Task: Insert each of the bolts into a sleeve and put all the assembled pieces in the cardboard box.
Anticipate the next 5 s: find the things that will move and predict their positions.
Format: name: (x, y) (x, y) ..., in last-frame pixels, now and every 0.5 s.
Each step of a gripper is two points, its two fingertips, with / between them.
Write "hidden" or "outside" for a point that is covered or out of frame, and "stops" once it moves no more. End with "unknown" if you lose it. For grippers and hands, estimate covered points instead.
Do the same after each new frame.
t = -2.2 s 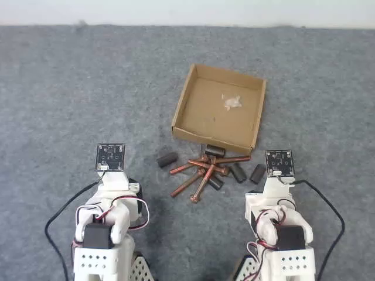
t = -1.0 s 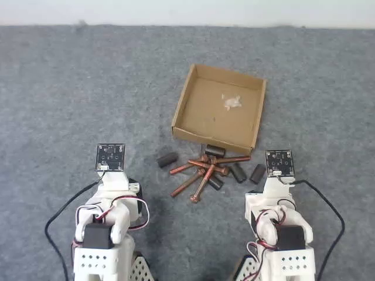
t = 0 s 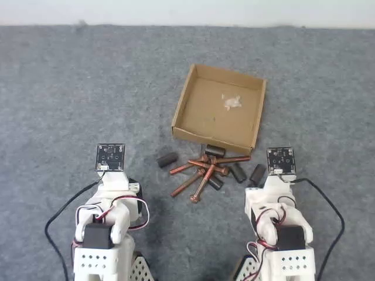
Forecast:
black sleeve: (258, 174) (258, 174) (258, 174) (258, 174) (258, 174) (258, 174) (258, 174) (258, 174) (258, 174) (263, 175) (277, 179)
left gripper: (125, 183)/(130, 183) (125, 181)/(130, 181) (126, 184)/(130, 184) (127, 185)/(132, 185) (130, 181)/(134, 182) (132, 177)/(137, 178) (134, 173)/(138, 174) (134, 173)/(138, 175) (134, 173)/(138, 175) (146, 175)/(151, 178) (176, 180)/(182, 185)
right gripper: (253, 182)/(258, 182) (262, 169)/(268, 170) (266, 175)/(276, 177) (264, 180)/(278, 182) (262, 178)/(278, 182) (260, 177)/(277, 182) (254, 176)/(271, 179) (252, 174)/(268, 177) (252, 173)/(266, 176) (258, 174)/(270, 177) (271, 176)/(283, 180)

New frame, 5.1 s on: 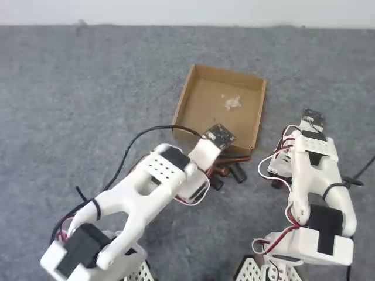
copper bolt: (203, 184) hidden hidden (200, 190) stops
left gripper: (182, 181)/(189, 186) (184, 179)/(199, 192) (182, 179)/(197, 190) (187, 190)/(196, 204) (179, 184)/(192, 197) (178, 182)/(192, 194) (180, 176)/(195, 187) (184, 176)/(195, 185) (188, 177)/(196, 184) (176, 169)/(183, 174) (152, 154)/(159, 156)

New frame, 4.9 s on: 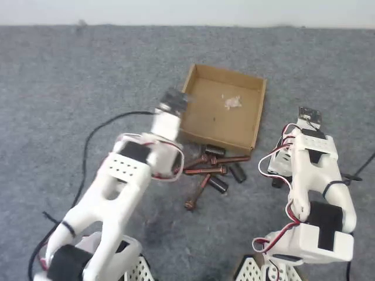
black sleeve: (279, 179) (279, 179) (279, 179) (279, 179) (279, 179) (279, 179) (279, 179) (282, 172) (286, 162) hidden (277, 44)
copper bolt: hidden hidden (138, 149) (141, 149) (145, 150) (146, 150) (147, 149) (145, 149) stops
left gripper: (158, 157)/(165, 160) (136, 146)/(144, 146) (133, 145)/(141, 143) (137, 145)/(144, 144) (140, 145)/(148, 145) (141, 144)/(152, 144) (142, 144)/(152, 144) (142, 144)/(149, 144) stops
right gripper: (274, 176)/(285, 180) (274, 176)/(285, 180) (274, 176)/(285, 180) (274, 176)/(285, 180) (274, 176)/(285, 180) (274, 176)/(285, 180) (274, 176)/(285, 180) (277, 169)/(288, 174) (281, 159)/(292, 163) (288, 97)/(299, 101) (278, 54)/(290, 56)

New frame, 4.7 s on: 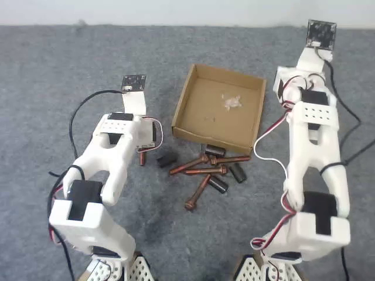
black sleeve: hidden (277, 44) (273, 64) (268, 84) (262, 104) (248, 119) (224, 132) (207, 141) (202, 145) (201, 148) (201, 149)
copper bolt: (144, 149) (144, 149) (144, 149) (144, 149) (144, 149) (144, 149) (144, 149) (144, 149) (144, 140) (144, 122) (150, 110)
left gripper: (140, 143)/(147, 143) (140, 143)/(147, 143) (140, 143)/(147, 143) (140, 143)/(147, 143) (140, 143)/(147, 143) (140, 143)/(147, 143) (140, 143)/(147, 143) (140, 143)/(147, 143) (140, 133)/(147, 134) (140, 115)/(147, 115) (146, 102)/(153, 102)
right gripper: (288, 73)/(299, 76) (271, 41)/(283, 43) (267, 61)/(279, 63) (262, 82)/(275, 83) (256, 102)/(269, 101) (241, 118)/(254, 116) (218, 131)/(230, 129) (200, 142)/(212, 138) (196, 145)/(208, 141) (195, 148)/(207, 144) (195, 150)/(207, 146)

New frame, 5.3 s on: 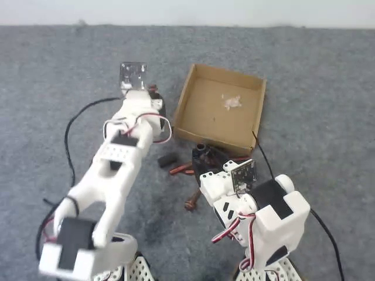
copper bolt: (154, 102) (176, 112) (194, 122) (196, 122) (199, 122) (203, 126) (203, 122) (201, 125) (201, 129) (202, 137) (205, 142)
left gripper: (149, 95)/(157, 95) (171, 104)/(179, 105) (190, 115)/(197, 117) (192, 115)/(199, 117) (195, 115)/(203, 117) (199, 119)/(207, 122) (199, 114)/(207, 117) (197, 118)/(205, 120) (196, 122)/(205, 125) (197, 130)/(206, 132) (201, 135)/(209, 138)

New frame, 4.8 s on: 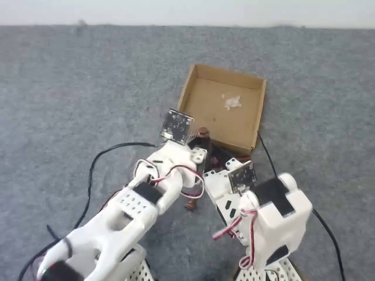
black sleeve: hidden hidden hidden (210, 145) (210, 146) (210, 146) (210, 146) (217, 141) (223, 138) (229, 136) (234, 134)
copper bolt: (203, 143) (207, 141) (207, 142) (210, 146) (210, 147) (210, 147) (210, 147) (216, 142) (222, 139) (229, 137) (234, 135)
left gripper: (199, 136)/(207, 139) (203, 133)/(212, 136) (202, 132)/(213, 136) (199, 128)/(231, 140) (182, 115)/(216, 118) (155, 115)/(166, 114) (135, 142)/(141, 143) (131, 143)/(136, 143) (128, 148)/(133, 148) (126, 154)/(131, 154) (124, 159)/(129, 159)
right gripper: (200, 149)/(212, 145) (203, 148)/(216, 143) (203, 147)/(216, 143) (204, 146)/(217, 142) (204, 146)/(216, 142) (204, 146)/(216, 142) (204, 146)/(216, 142) (210, 140)/(223, 137) (217, 138)/(230, 134) (223, 135)/(236, 133) (229, 133)/(241, 131)

